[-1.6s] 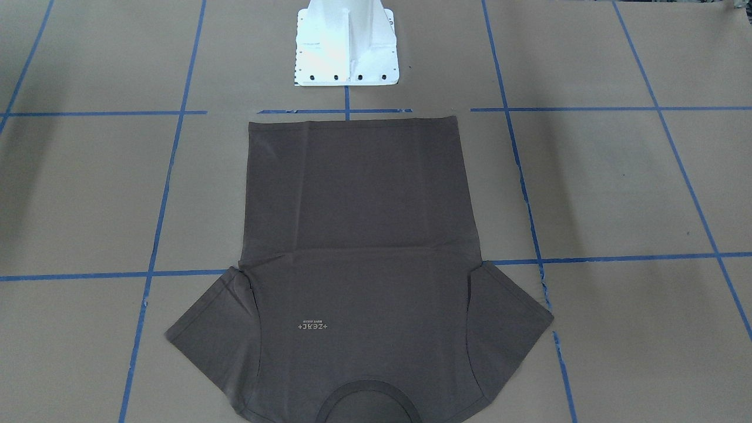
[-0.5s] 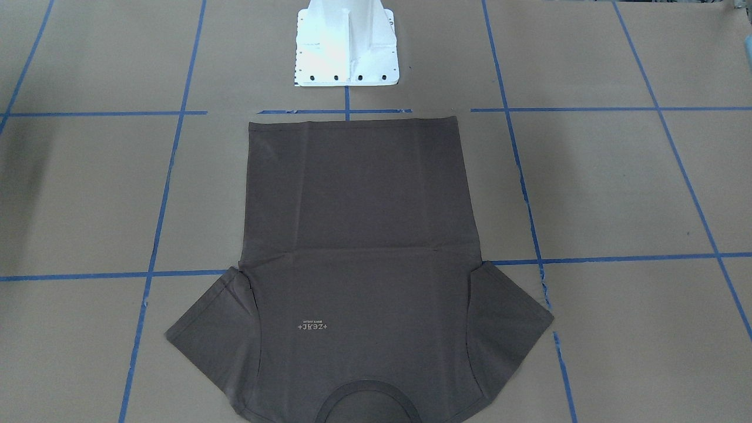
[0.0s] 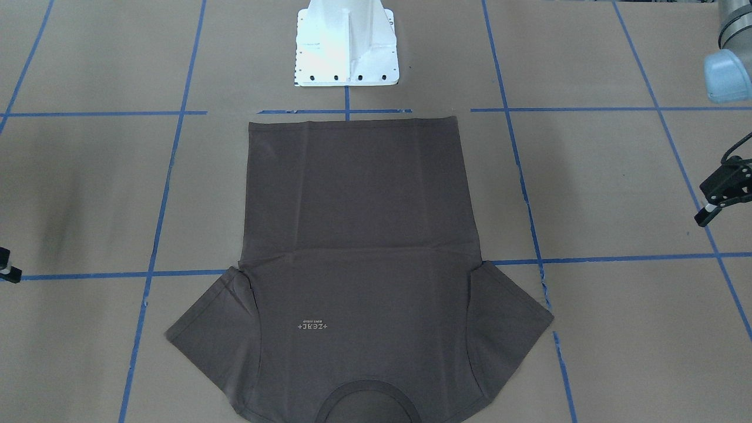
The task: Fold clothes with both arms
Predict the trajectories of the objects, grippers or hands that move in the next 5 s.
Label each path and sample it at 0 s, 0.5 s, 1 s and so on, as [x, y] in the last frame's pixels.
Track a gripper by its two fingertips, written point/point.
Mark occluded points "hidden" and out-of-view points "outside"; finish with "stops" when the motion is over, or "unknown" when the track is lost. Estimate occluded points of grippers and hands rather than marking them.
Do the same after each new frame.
robot's left gripper: outside/[701, 223] [740, 254]/[684, 236] [719, 263]/[664, 248] [715, 263]/[660, 249] [716, 262]/[661, 248] [716, 262]/[661, 248] [715, 262]/[660, 248] [715, 263]/[660, 249] [716, 262]/[661, 248] [721, 265]/[665, 252] [673, 277]/[619, 267]
robot's right gripper: [17, 279]/outside [135, 310]/[88, 318] [188, 317]/[144, 323] [196, 325]/[153, 331] [196, 332]/[160, 337] [187, 336]/[169, 339] [187, 340]/[181, 341] [208, 343]/[207, 343] [274, 337]/[273, 338] [312, 326]/[306, 327] [324, 310]/[279, 320]

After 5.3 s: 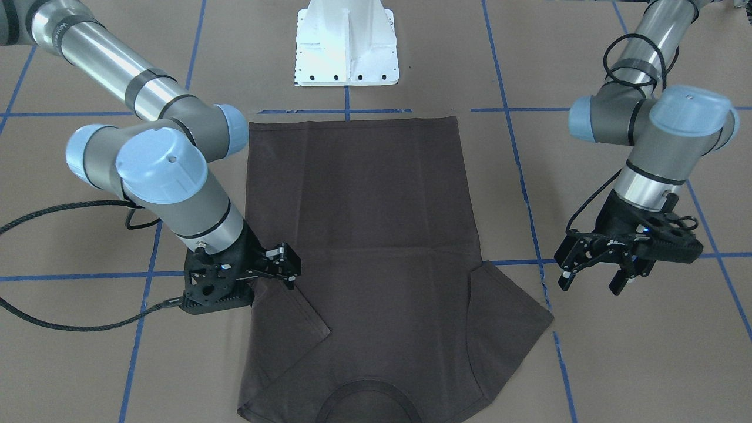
robot's left gripper: [612, 293]/[565, 288] [600, 317]/[556, 320] [577, 317]/[536, 321] [566, 313]/[527, 317] [563, 314]/[529, 317] [557, 317]/[534, 319] [555, 317]/[534, 319] [545, 318]/[541, 318] [535, 318]/[535, 318] [500, 304]/[499, 304] [419, 307]/[418, 308]
robot's right gripper: [291, 286]/[241, 295] [253, 262]/[203, 271] [250, 263]/[200, 272] [249, 264]/[200, 273] [250, 264]/[200, 273] [250, 264]/[200, 273] [248, 264]/[199, 273] [247, 265]/[197, 274] [246, 266]/[196, 275] [245, 266]/[195, 276] [239, 266]/[190, 275]

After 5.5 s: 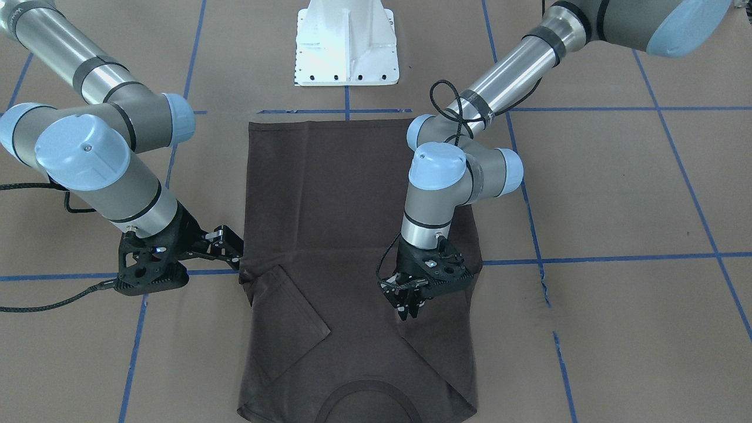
robot's left gripper: [408, 316]/[404, 317] [424, 291]/[384, 294] [458, 238]/[417, 233] [474, 208]/[433, 200] [474, 204]/[432, 194] stops
robot's right gripper: [237, 267]/[188, 276] [237, 264]/[188, 272] [231, 223]/[186, 230] [257, 168]/[217, 172] [275, 140]/[238, 143] [273, 135]/[237, 137] [270, 127]/[235, 129] [269, 123]/[237, 125] [269, 122]/[242, 124] [267, 123]/[243, 124] [256, 126]/[253, 126]

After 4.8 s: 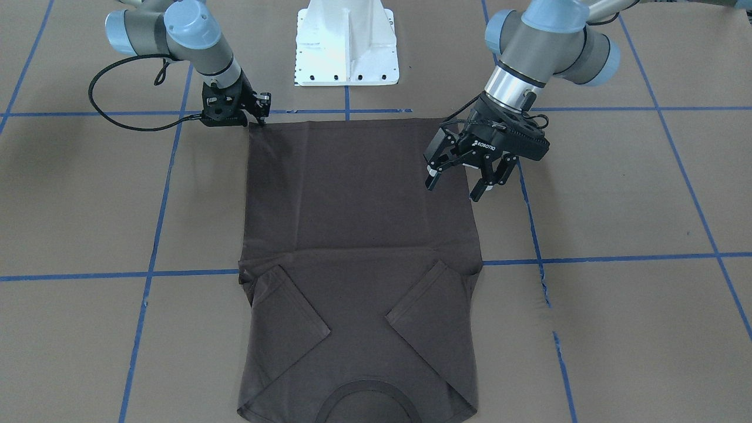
dark brown T-shirt: [360, 277] [360, 277] [360, 277] [360, 277] [360, 276] [360, 276] [360, 276] [360, 276] [361, 274] [361, 270] [360, 262]
robot's left gripper: [471, 200]/[429, 189] [471, 202]/[430, 191] [474, 199]/[433, 189] [477, 162]/[442, 158] [468, 128]/[436, 133] [463, 116]/[433, 125] [460, 117]/[432, 125] [458, 118]/[432, 126] [454, 122]/[437, 127] [445, 123]/[445, 123] [442, 103]/[441, 103]
robot's right gripper: [264, 124]/[247, 125] [253, 129]/[253, 129] [255, 128]/[255, 128] [259, 124]/[258, 124] [262, 122]/[262, 122] [263, 123]/[262, 123] [262, 124]/[262, 124] [262, 123]/[262, 123] [262, 123]/[261, 123] [261, 123]/[261, 123] [252, 103]/[251, 103]

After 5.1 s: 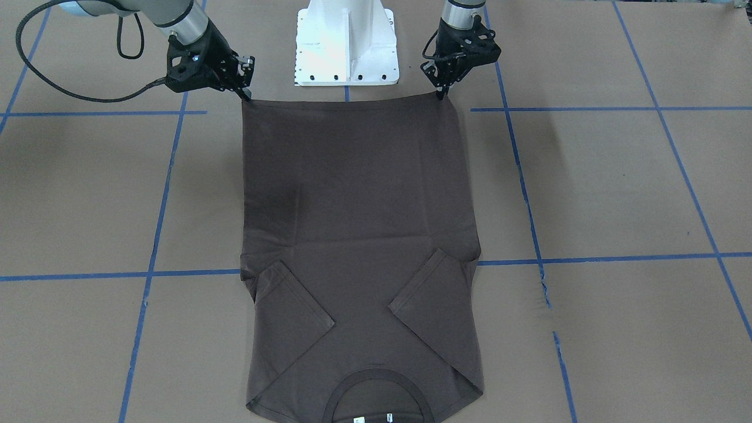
dark brown T-shirt: [360, 261] [355, 243] [350, 225] [347, 217] [349, 236] [352, 254] [353, 264] stops
robot's left gripper: [441, 100]/[440, 100] [426, 57]/[425, 57] [424, 51]/[423, 51] [437, 98]/[435, 98] [463, 166]/[461, 166] [473, 236]/[472, 236] [486, 278]/[485, 279] [483, 286]/[482, 286] [486, 285]/[470, 288] [495, 275]/[452, 282] [486, 269]/[442, 275]
robot's right gripper: [249, 99]/[248, 99] [226, 54]/[226, 54] [221, 65]/[221, 65] [216, 134]/[216, 134] [219, 213]/[218, 213] [224, 266]/[223, 266] [223, 293]/[222, 293] [232, 310]/[232, 310] [238, 313]/[231, 312] [240, 291]/[203, 288] [244, 236]/[203, 234]

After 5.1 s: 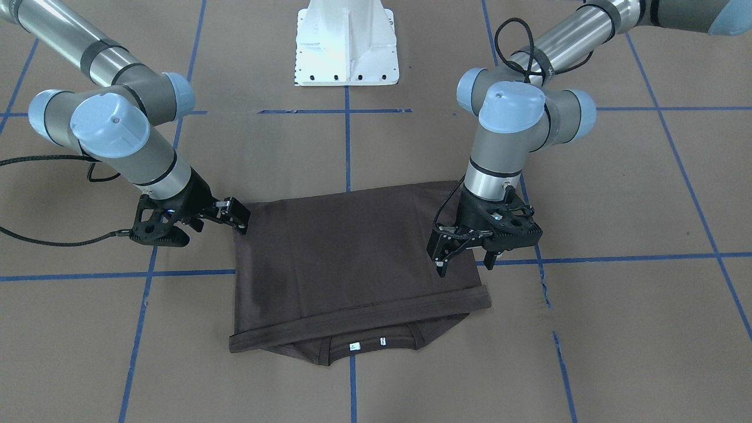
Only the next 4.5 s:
dark brown T-shirt: [356, 267] [356, 267] [356, 267] [356, 267] [329, 238] [301, 209] [274, 180] stops
robot's left gripper: [485, 268]/[442, 274] [484, 267]/[440, 272] [485, 267]/[441, 272] [487, 267]/[444, 272] [486, 267]/[443, 272] [481, 263]/[437, 268] [476, 251]/[432, 254] [439, 203]/[403, 209] [418, 159]/[386, 170] [411, 151]/[381, 163]
robot's right gripper: [245, 231]/[205, 229] [259, 212]/[221, 208] [255, 220]/[222, 216] [245, 221]/[235, 219] [238, 197]/[238, 197] [210, 117]/[210, 117] [224, 80]/[209, 81] [236, 99]/[200, 101] [229, 112]/[192, 114] [225, 116]/[188, 117]

